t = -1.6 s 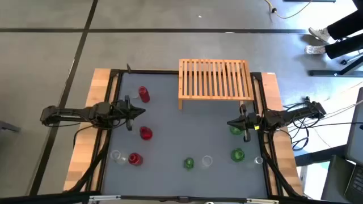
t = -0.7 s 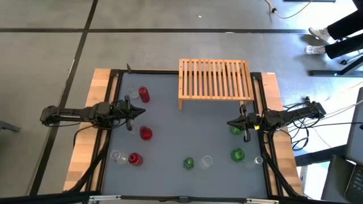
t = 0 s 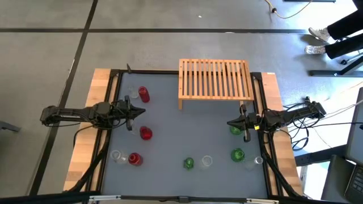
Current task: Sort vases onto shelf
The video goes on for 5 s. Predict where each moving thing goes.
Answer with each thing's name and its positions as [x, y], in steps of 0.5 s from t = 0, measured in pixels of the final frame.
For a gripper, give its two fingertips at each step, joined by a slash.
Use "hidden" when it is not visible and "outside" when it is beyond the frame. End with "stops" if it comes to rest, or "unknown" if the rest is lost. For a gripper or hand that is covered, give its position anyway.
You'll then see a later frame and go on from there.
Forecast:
robot's left gripper: [146, 111]/[146, 111] [146, 111]/[146, 111] [146, 111]/[146, 111] [146, 111]/[146, 111] [144, 108]/[144, 108] [140, 103]/[140, 103] [158, 113]/[158, 113] [182, 138]/[182, 138] [198, 162]/[198, 162] [198, 152]/[198, 160] [187, 156]/[187, 167]
robot's right gripper: [227, 123]/[227, 123] [227, 123]/[227, 123] [227, 123]/[227, 123] [227, 123]/[227, 123] [227, 123]/[227, 123] [229, 120]/[229, 120] [233, 110]/[233, 110] [235, 112]/[235, 112] [225, 121]/[225, 121] [220, 122]/[220, 122] [220, 121]/[220, 121]

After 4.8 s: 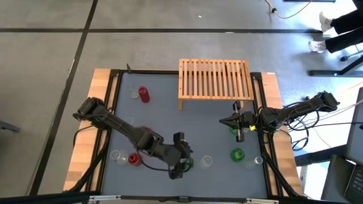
small green glass vase: [189, 164] [189, 164] [189, 164] [189, 164] [189, 163] [188, 141] [186, 114] [183, 82] [183, 64] [187, 65] [187, 64]
robot's left gripper: [192, 153]/[192, 164] [184, 156]/[184, 166] [187, 157]/[187, 166] [191, 157]/[191, 166] [190, 159]/[190, 164] [187, 142]/[187, 147] [186, 107]/[187, 112] [183, 74]/[184, 78] [183, 56]/[184, 60] [189, 59]/[190, 63] [187, 58]/[189, 61]
robot's right gripper: [220, 121]/[220, 121] [220, 121]/[220, 121] [220, 121]/[220, 121] [219, 121]/[219, 121] [219, 121]/[219, 121] [219, 121]/[219, 121] [220, 112]/[220, 112] [223, 103]/[223, 103] [225, 100]/[225, 100] stops

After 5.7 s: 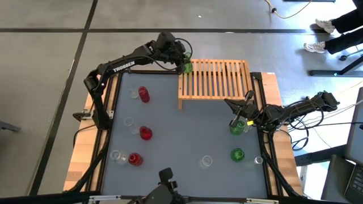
robot's left gripper: [188, 58]/[189, 62] [188, 56]/[190, 61] [189, 55]/[191, 60] [190, 54]/[193, 61] [189, 51]/[192, 58] [194, 60]/[195, 68] [201, 91]/[201, 101] [184, 109]/[184, 118] [180, 110]/[180, 120] [194, 119]/[195, 129] [202, 120]/[202, 130]
robot's right gripper: [225, 100]/[225, 100] [225, 99]/[225, 99] [225, 99]/[225, 99] [225, 99]/[225, 99] [225, 99]/[225, 99] [225, 100]/[225, 100] [224, 101]/[224, 101] [224, 101]/[224, 101] [226, 100]/[226, 100] [223, 108]/[223, 108] [216, 118]/[216, 118]

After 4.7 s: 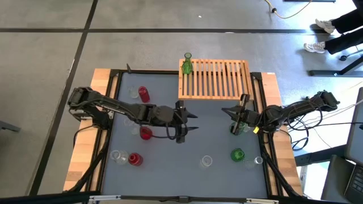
wide green glass vase: [237, 127] [237, 127] [237, 127] [237, 127] [237, 127] [237, 127] [237, 127] [234, 127] [227, 125] [219, 123] [210, 122]
robot's left gripper: [198, 118]/[198, 128] [202, 122]/[202, 131] [196, 137]/[193, 146] [183, 129]/[181, 138] stops
robot's right gripper: [221, 110]/[221, 110] [218, 120]/[218, 120] [224, 123]/[224, 123] [235, 120]/[236, 117] [242, 129]/[245, 123] [241, 131]/[242, 125] [240, 131]/[241, 125] [240, 129]/[240, 127] [234, 126]/[234, 125] [223, 121]/[223, 120] [209, 104]/[209, 103]

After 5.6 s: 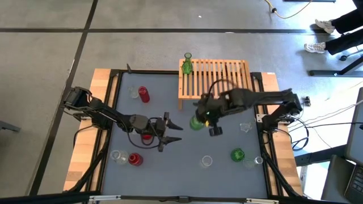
wide green glass vase: [198, 121] [196, 130] [195, 133] [193, 133] [193, 133] [193, 133] [194, 133] [197, 133] [196, 132] [195, 125] [192, 101]
robot's left gripper: [183, 130]/[182, 139] [182, 125]/[182, 133] [181, 125]/[182, 133] [181, 125]/[182, 133] [181, 125]/[182, 134] [185, 128]/[186, 136] [192, 128]/[193, 136] [199, 127]/[200, 135] [200, 127]/[200, 133] [197, 121]/[199, 127] [196, 92]/[198, 99]
robot's right gripper: [202, 119]/[201, 118] [199, 129]/[199, 127] [199, 131]/[198, 129] [196, 133]/[194, 126] [209, 135]/[208, 127] [221, 132]/[221, 123] [221, 134]/[220, 125] [221, 133]/[220, 125] [221, 133]/[220, 125] [220, 134]/[220, 125] [217, 141]/[216, 132]

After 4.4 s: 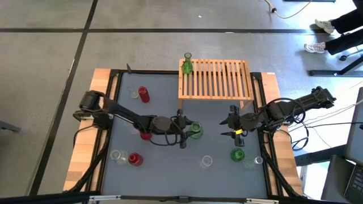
wide green glass vase: [195, 130] [193, 107] [189, 79] [189, 76] [189, 75] [188, 74] stops
robot's left gripper: [199, 124]/[200, 130] [196, 99]/[199, 106] [191, 72]/[195, 77] [190, 68]/[194, 73] [189, 65]/[193, 70] [188, 65]/[193, 70] [188, 65]/[193, 70] [188, 63]/[194, 70] [188, 63]/[194, 70] [187, 62]/[195, 71] [188, 58]/[197, 69]
robot's right gripper: [221, 134]/[220, 125] [217, 139]/[216, 130] [217, 143]/[216, 134] stops

